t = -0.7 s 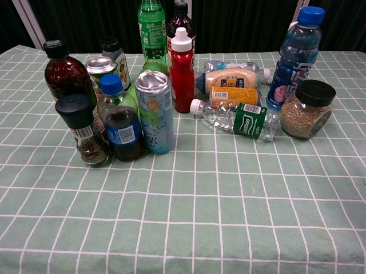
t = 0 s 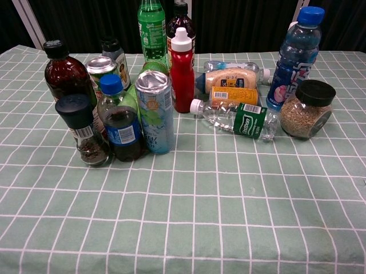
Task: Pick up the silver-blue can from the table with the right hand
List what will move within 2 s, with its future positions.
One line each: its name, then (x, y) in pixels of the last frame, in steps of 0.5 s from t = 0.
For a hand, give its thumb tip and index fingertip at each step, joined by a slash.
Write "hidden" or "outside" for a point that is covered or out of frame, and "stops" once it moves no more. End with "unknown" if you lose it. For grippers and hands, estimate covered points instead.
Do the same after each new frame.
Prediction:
silver-blue can: (156, 112) (156, 112) (156, 112) (154, 104) (167, 38)
robot hand: outside (221, 123)/(177, 52) (173, 121)/(144, 62) (157, 107)/(146, 67) (178, 38)/(172, 0)

